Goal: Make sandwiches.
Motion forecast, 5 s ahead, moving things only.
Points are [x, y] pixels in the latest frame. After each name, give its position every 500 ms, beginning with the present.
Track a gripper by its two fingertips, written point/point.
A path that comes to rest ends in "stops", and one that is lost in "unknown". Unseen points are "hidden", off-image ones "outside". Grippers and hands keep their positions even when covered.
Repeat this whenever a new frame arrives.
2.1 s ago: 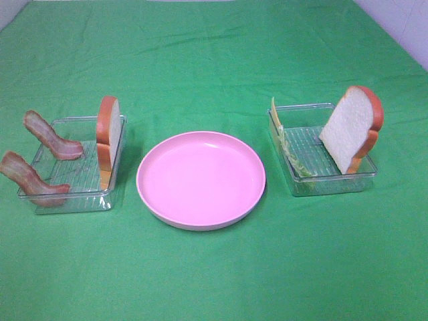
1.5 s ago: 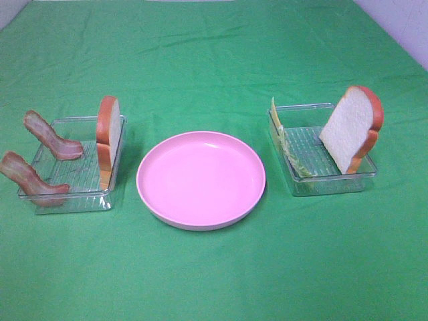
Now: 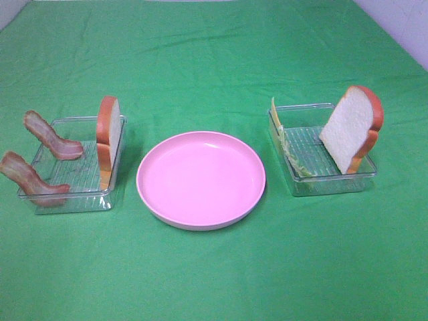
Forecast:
white bread slice: [108, 139] [108, 139] [108, 139] [108, 139] [108, 139] [108, 139] [100, 137] [103, 102] [152, 110] [200, 142] [209, 159]
left gripper: outside outside outside outside [75, 127]/[128, 129] [89, 132]/[130, 134] [87, 124]/[109, 127] [79, 82]/[102, 86] [124, 91]/[147, 92] [173, 126]/[196, 122] [179, 142]/[213, 134]

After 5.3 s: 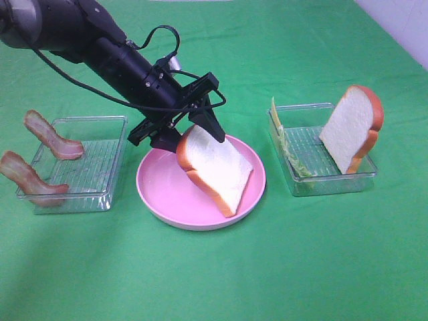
white bread slice: [214, 169] [206, 173] [202, 183] stops
left gripper: [182, 151]/[221, 141] [158, 148]/[205, 135] [95, 86]/[149, 88] outside outside outside outside outside outside outside outside
right gripper: outside outside outside outside outside outside outside outside [370, 95]/[408, 93] [301, 107]/[343, 104] [270, 129]/[311, 126]

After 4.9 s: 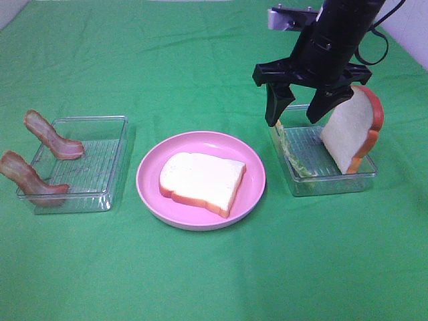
green lettuce leaf: [293, 156] [293, 156] [295, 156] [299, 152] [300, 115] [280, 88] [199, 125] [177, 164] [182, 175] [183, 181] [183, 181]
right gripper: [270, 125]/[312, 122] [271, 140]/[310, 134] [281, 149]/[305, 145] [295, 152]/[300, 150] [295, 111]/[300, 109] [275, 81]/[281, 79] [195, 116]/[200, 114] [176, 155]/[181, 153] [190, 163]/[204, 159] [199, 149]/[230, 145] [225, 126]/[263, 118]

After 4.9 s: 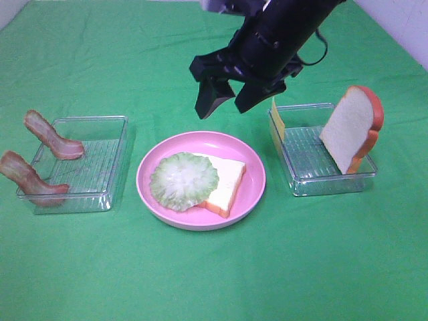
left gripper: outside outside outside outside outside outside [0, 204]/[13, 197] [0, 186]/[20, 180] [0, 160]/[30, 156] [4, 174]/[48, 168] [10, 179]/[48, 176]
right gripper: [201, 118]/[241, 112] [292, 147]/[326, 136] outside outside outside outside outside outside outside outside outside

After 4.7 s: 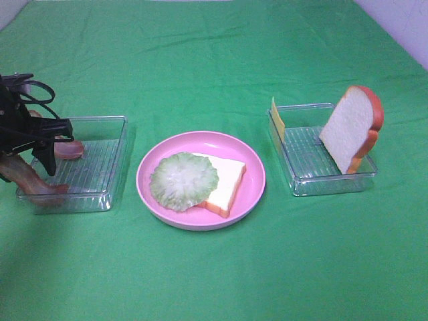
bacon strip: [31, 182] [31, 182] [34, 182] [37, 183] [36, 183] [33, 183] [33, 183] [36, 180] [86, 146] [136, 112] [183, 105]
left gripper: [7, 181]/[52, 175] [11, 178]/[46, 176] [18, 177]/[39, 176] [24, 176]/[33, 177] [18, 179]/[34, 178] [2, 186]/[35, 183] [0, 187]/[33, 185] [5, 174]/[37, 170] [63, 141]/[86, 136] [121, 107]/[135, 102] [172, 100]/[179, 96]

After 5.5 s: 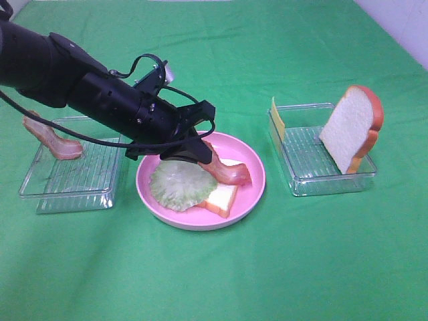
bacon strip: [218, 167] [205, 167] [203, 170] stops
bacon strip: [51, 138] [51, 138] [51, 138] [51, 138] [51, 138] [51, 138] [51, 138] [51, 138] [51, 138] [55, 121] [59, 98]
left gripper: [202, 162]/[210, 160] [181, 162]/[190, 159] [148, 130]/[181, 118] [94, 116]/[128, 103] [27, 117]/[46, 107] [0, 121]/[22, 112] [6, 130]/[41, 120] [18, 131]/[46, 124] [29, 129]/[41, 125] [40, 109]/[46, 106] [49, 83]/[55, 80]

